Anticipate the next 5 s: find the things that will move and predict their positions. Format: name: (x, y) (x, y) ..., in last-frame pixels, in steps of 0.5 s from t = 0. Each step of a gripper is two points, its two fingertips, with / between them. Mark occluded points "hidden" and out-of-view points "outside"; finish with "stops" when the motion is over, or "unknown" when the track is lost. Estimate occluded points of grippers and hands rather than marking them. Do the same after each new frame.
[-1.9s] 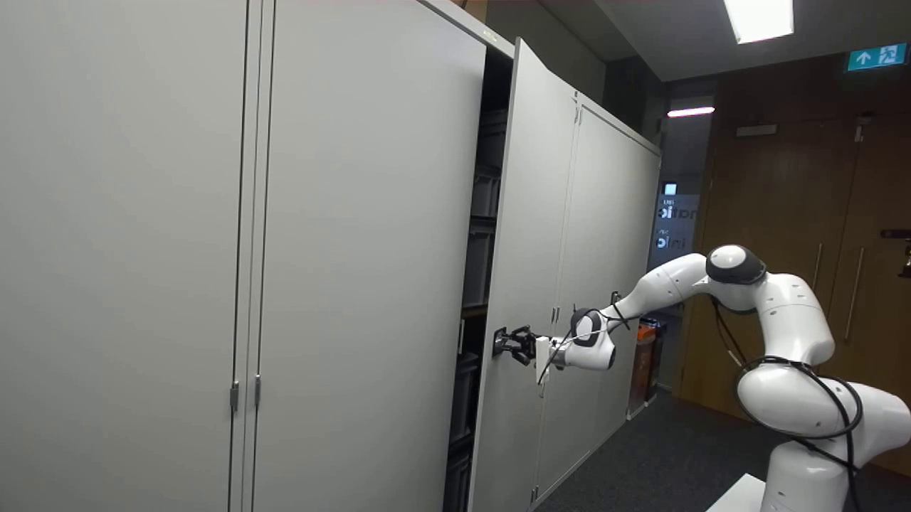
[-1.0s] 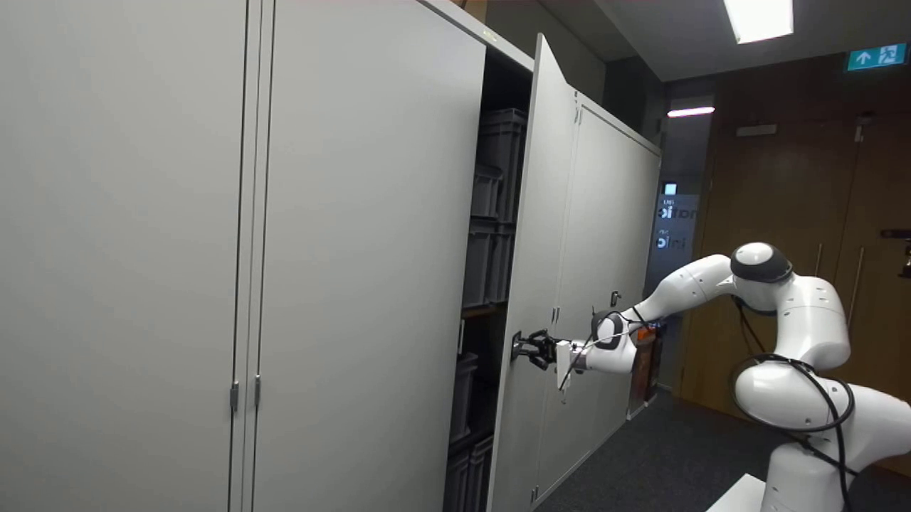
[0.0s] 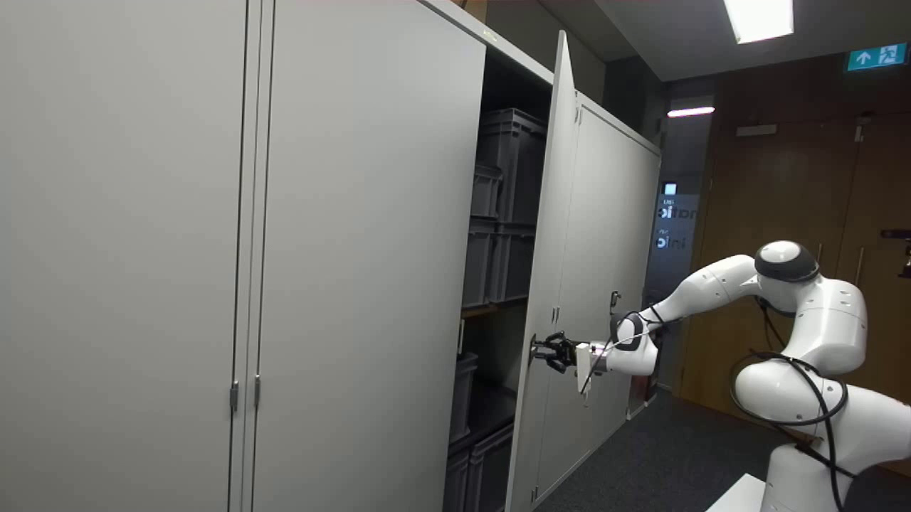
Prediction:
gripper: (533, 355)/(533, 346) (537, 355)/(537, 347) (540, 357)/(538, 344) (532, 342)/(533, 316) (534, 340)/(535, 315) (536, 344)/(535, 320) (538, 352)/(533, 332) (538, 354)/(531, 340) (532, 344)/(524, 336) (520, 340)/(510, 339) (502, 336)/(488, 342)

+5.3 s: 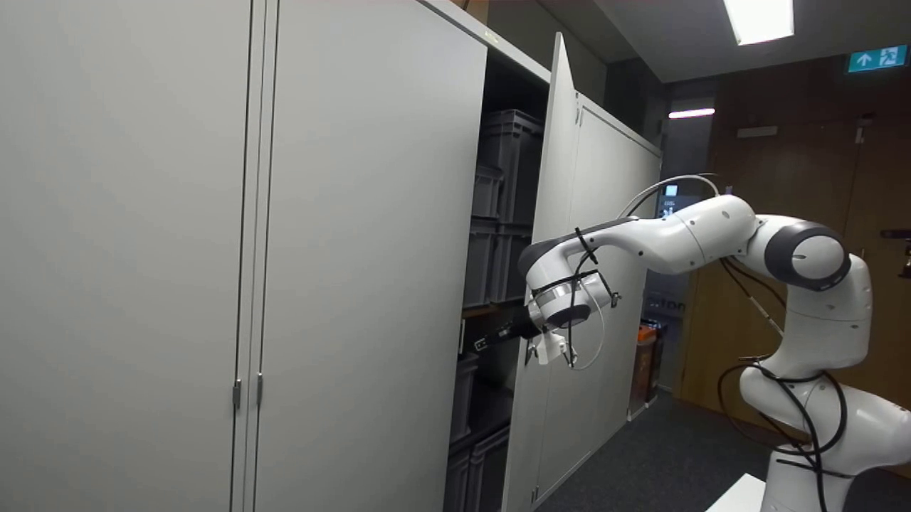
gripper: (494, 341)/(478, 348) (494, 341)/(477, 348) (494, 341)/(477, 348) (494, 341)/(477, 348) (494, 341)/(477, 348) (494, 342)/(477, 349) (499, 341)/(481, 350) (502, 347)/(482, 358) (503, 341)/(482, 351) (510, 334)/(488, 344) (515, 330)/(492, 340)

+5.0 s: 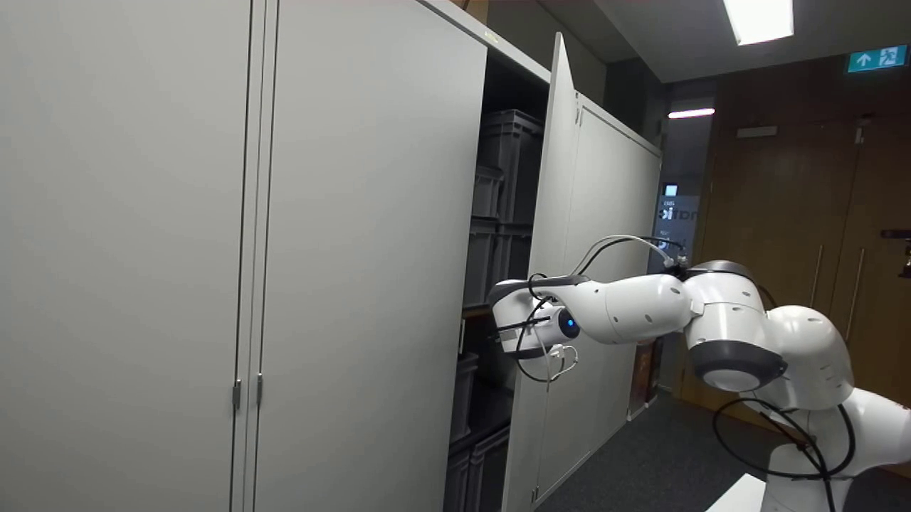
grey metal cabinet door: (539, 319) (539, 319) (539, 319) (543, 319) (548, 319) (554, 320) (561, 320) (566, 321) (572, 321) (580, 323) (587, 323)
gripper: (515, 330)/(492, 340) (516, 329)/(493, 339) (517, 329)/(493, 338) (520, 332)/(496, 341) (530, 338)/(506, 347) (542, 344)/(518, 352) (553, 347)/(528, 356) (563, 348)/(538, 357) (575, 350)/(549, 357) (591, 351)/(564, 357) (607, 353)/(579, 358)

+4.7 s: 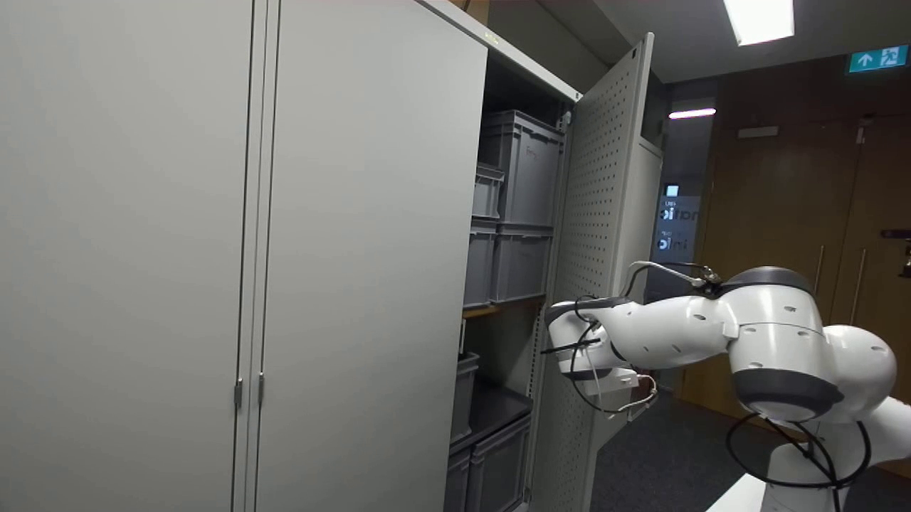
grey metal cabinet door: (582, 323) (589, 323) (595, 324) (602, 324) (606, 325) stops
gripper: (596, 352)/(569, 358) (612, 353)/(584, 358) (623, 354)/(595, 358) (637, 354)/(608, 358) (656, 358)/(626, 361) (675, 362)/(644, 365) (672, 363)/(641, 366) (660, 364)/(630, 368) (647, 361)/(618, 364) (635, 345)/(606, 349) (632, 326)/(604, 329)

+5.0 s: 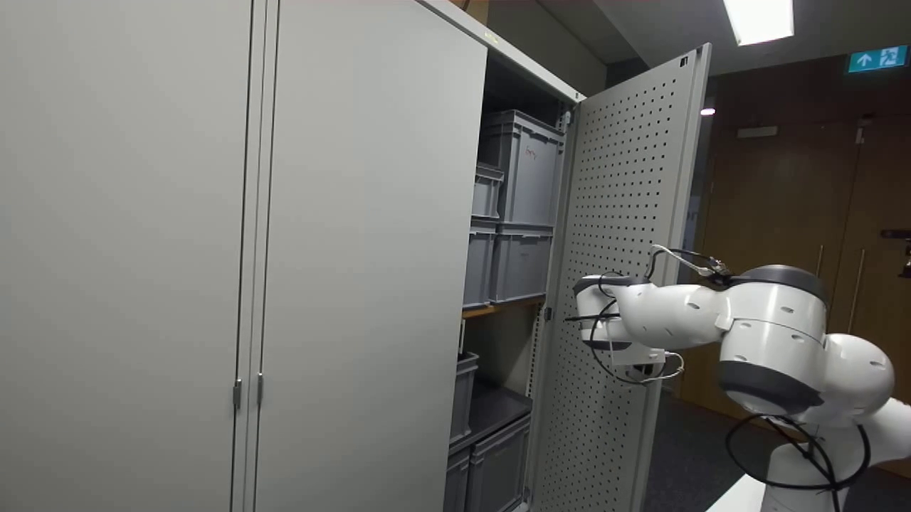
gripper: (632, 326)/(604, 329) (650, 322)/(621, 323) (658, 322)/(629, 323) (666, 323)/(636, 323) (677, 325)/(647, 326) (683, 326)/(653, 327) (699, 331)/(668, 330) (714, 335)/(683, 335) (723, 338)/(691, 338) stops

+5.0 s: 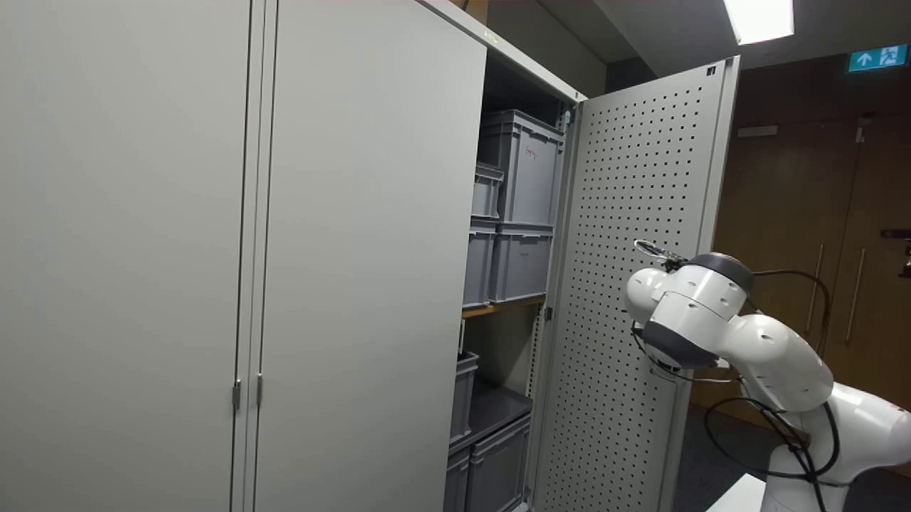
gripper: (725, 337)/(693, 336) (726, 336)/(694, 335) (728, 335)/(696, 333) (730, 334)/(698, 333) (730, 334)/(698, 331) (730, 333)/(699, 330) (728, 331)/(697, 327) (692, 318)/(661, 313) (650, 309)/(621, 304) (617, 296)/(590, 289) (599, 302)/(578, 292)

